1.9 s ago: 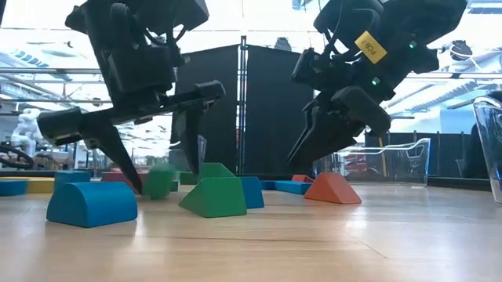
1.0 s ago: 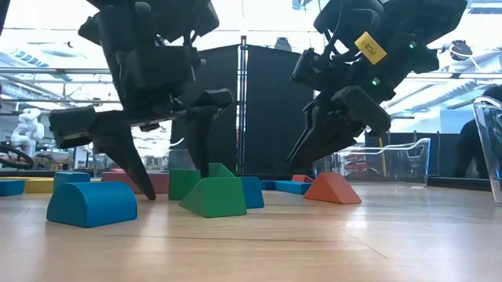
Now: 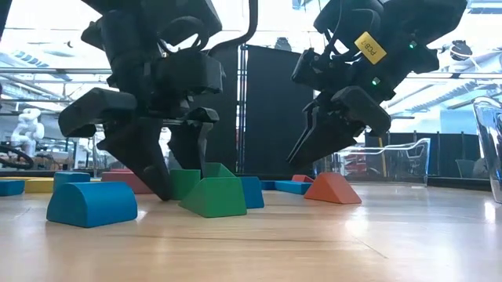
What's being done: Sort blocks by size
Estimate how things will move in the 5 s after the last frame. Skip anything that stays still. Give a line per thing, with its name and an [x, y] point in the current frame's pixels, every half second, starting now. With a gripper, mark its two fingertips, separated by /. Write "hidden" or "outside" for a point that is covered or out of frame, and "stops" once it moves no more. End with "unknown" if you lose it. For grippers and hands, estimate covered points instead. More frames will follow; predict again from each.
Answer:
green rounded block: [185, 185] [188, 183] [193, 133] [200, 85] hidden [165, 131] [158, 156] [155, 162] [159, 172] stops
robot's left gripper: [201, 186]/[170, 198] [197, 188]/[178, 195] [201, 129]/[192, 129] [198, 84]/[200, 82] [178, 101]/[186, 100] [162, 134]/[171, 134] [153, 156]/[162, 156] [149, 158]/[158, 159] [144, 158]/[157, 159] [152, 126]/[165, 124] [154, 108]/[158, 97]

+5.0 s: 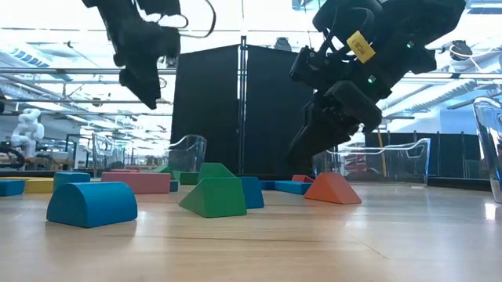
blue half-cylinder block: [92, 204] [92, 204] [92, 204] [92, 204] [92, 204] [90, 205] [109, 185] [166, 136] [192, 92] [187, 100] [173, 123]
robot's left gripper: [154, 108]/[158, 97] [179, 75]/[156, 56] [177, 137]/[122, 132] [149, 155]/[71, 150] [134, 212]/[47, 231] [127, 218]/[57, 233] [130, 218]/[82, 229] [180, 142]/[160, 143] [197, 97]/[194, 97] [187, 104]/[191, 105] [156, 123]/[163, 125]

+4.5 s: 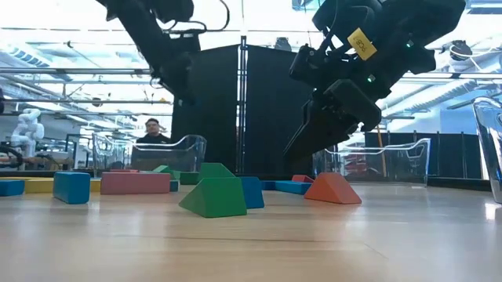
blue half-cylinder block: [187, 100] [173, 123] [158, 146] [144, 169] hidden hidden hidden hidden hidden hidden hidden
robot's left gripper: [187, 104]/[191, 105] [156, 123]/[163, 125] [140, 150]/[148, 152] [137, 160]/[147, 163] [147, 146]/[158, 148] [179, 106]/[188, 105] [180, 86]/[188, 81] [172, 72]/[181, 68] [171, 71]/[181, 67] [162, 64]/[172, 60] [159, 59]/[169, 56]
robot's right gripper: [285, 158]/[284, 157] [285, 158]/[284, 157] [284, 158]/[284, 157] [287, 177]/[286, 175] [269, 167]/[269, 165] [253, 148]/[257, 147] [235, 115]/[239, 115] [230, 139]/[238, 140] [219, 152]/[226, 153] [216, 156]/[218, 158] [223, 150]/[223, 150]

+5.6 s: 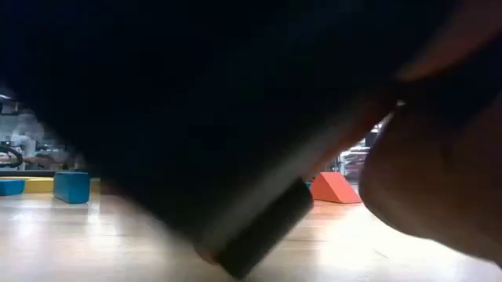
robot's left gripper: [161, 53]/[172, 49] [165, 59]/[176, 55] [173, 59]/[184, 56] [176, 50]/[187, 46] [177, 41]/[188, 36] [182, 60]/[194, 56] [216, 108]/[224, 107] [230, 127]/[230, 127] [222, 157]/[222, 157] [206, 162]/[206, 162] [215, 162]/[215, 162]
robot's right gripper: [219, 160]/[219, 160] [218, 168]/[218, 168] [217, 166]/[217, 166] [214, 167]/[214, 167] [222, 174]/[222, 174] [239, 152]/[239, 152] [271, 88]/[271, 88] [288, 52]/[288, 52] stops

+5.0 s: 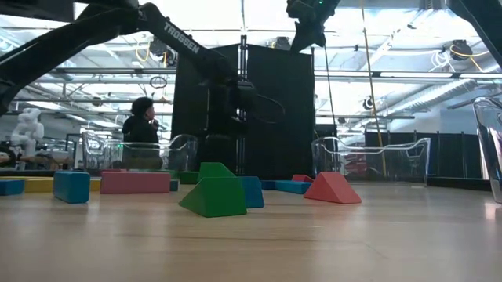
robot's left gripper: [215, 162]/[215, 162] [208, 175]/[208, 175] [205, 176]/[205, 176] [222, 167]/[222, 167] [206, 167]/[206, 167] [229, 175]/[229, 175] [242, 148]/[242, 148] [211, 112]/[211, 112] [189, 113]/[189, 113] [197, 119]/[197, 119] [206, 107]/[206, 107]
robot's right gripper: [290, 55]/[290, 55] [289, 54]/[289, 54] [289, 54]/[289, 54] [292, 56]/[292, 56] [292, 56]/[292, 56] [295, 57]/[295, 57] [299, 53]/[299, 53] [299, 33]/[299, 33] [295, 63]/[295, 63] [294, 111]/[294, 111] [278, 115]/[278, 115]

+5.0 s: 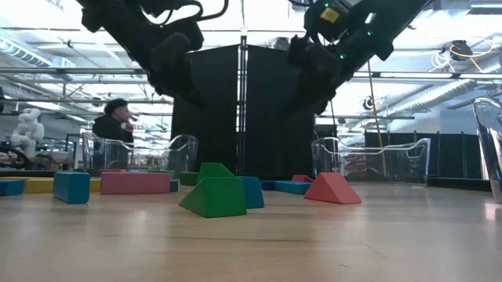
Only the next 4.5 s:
blue rounded block: hidden hidden hidden hidden hidden hidden hidden hidden [226, 135] [225, 119]
robot's left gripper: [206, 108]/[206, 108] [205, 100]/[205, 100] [193, 123]/[193, 123] [191, 126]/[191, 126] [191, 125]/[193, 123] [187, 140]/[189, 140] [194, 149]/[197, 151] [193, 148]/[198, 151] [206, 133]/[204, 144] [223, 108]/[215, 125]
robot's right gripper: [279, 116]/[279, 116] [279, 115]/[279, 115] [278, 122]/[278, 123] [250, 155]/[251, 155] [247, 151]/[245, 149] [249, 187]/[247, 183] [249, 186]/[247, 184] [243, 176]/[242, 175] [232, 131]/[230, 136] [231, 114]/[227, 123]

